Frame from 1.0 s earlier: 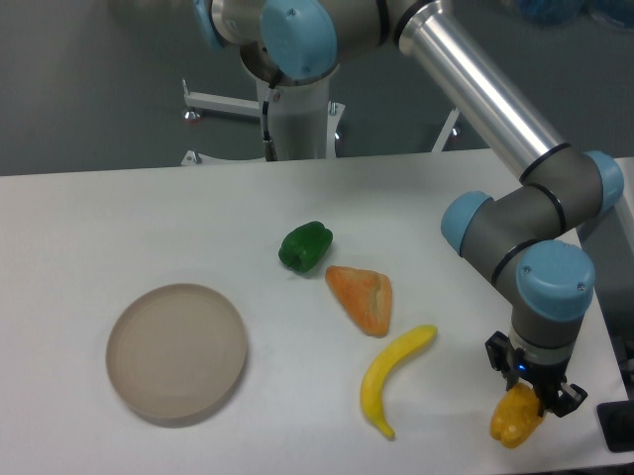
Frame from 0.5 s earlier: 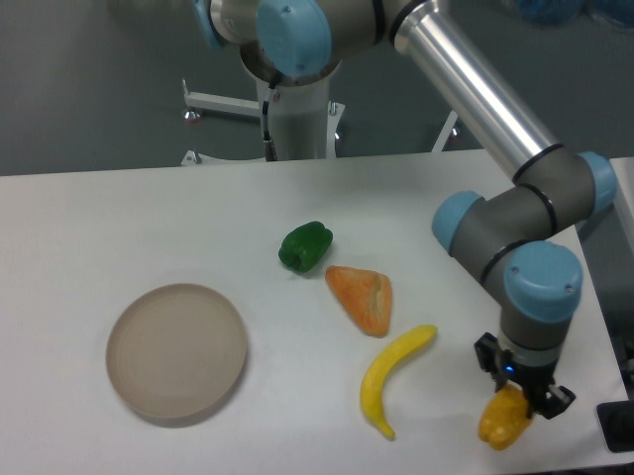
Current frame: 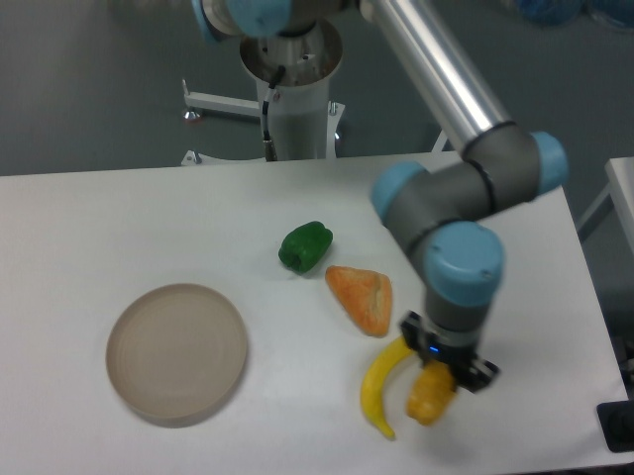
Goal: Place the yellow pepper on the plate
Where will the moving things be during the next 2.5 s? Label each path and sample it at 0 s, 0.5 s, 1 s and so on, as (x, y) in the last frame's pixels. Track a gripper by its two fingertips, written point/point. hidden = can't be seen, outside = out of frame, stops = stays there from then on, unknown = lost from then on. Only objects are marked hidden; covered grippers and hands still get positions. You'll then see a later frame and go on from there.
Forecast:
yellow pepper: (431, 393) (300, 361) (211, 341) (176, 336) (174, 341) (173, 343)
robot gripper: (423, 370)/(456, 387) (287, 340)/(321, 353) (196, 323)/(230, 331) (161, 323)/(196, 325) (158, 327)/(195, 329) (152, 325)/(200, 328)

